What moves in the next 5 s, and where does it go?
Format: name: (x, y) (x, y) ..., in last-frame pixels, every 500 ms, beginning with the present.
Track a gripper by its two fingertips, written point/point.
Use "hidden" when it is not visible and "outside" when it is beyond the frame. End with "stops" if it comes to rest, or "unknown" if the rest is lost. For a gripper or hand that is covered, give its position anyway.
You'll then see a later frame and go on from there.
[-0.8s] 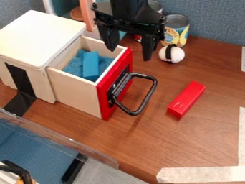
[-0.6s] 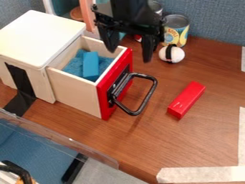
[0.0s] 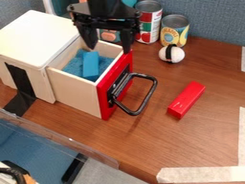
blue arch block: (91, 66) (91, 66) (91, 66) (91, 66) (91, 66) (88, 68) (86, 65) (98, 42) (134, 41) (166, 65) (184, 96)
black robot gripper: (92, 49)/(126, 54) (84, 53)/(116, 57) (77, 58)/(108, 61) (73, 64)/(104, 66) (71, 71)/(101, 69) (73, 75)/(98, 70) (75, 71)/(96, 66) (87, 46)/(109, 42) (122, 43)/(146, 43) (154, 63)/(177, 69) (171, 91)/(194, 103)

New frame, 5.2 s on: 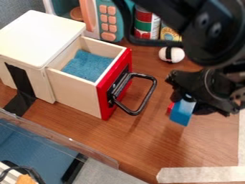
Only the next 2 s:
blue arch block: (186, 106) (184, 121) (181, 129) (183, 128) (183, 128)
black robot gripper: (173, 100)/(194, 113) (172, 114)/(193, 128) (167, 121)/(191, 137) (167, 118)/(197, 138) (162, 108)/(199, 119)

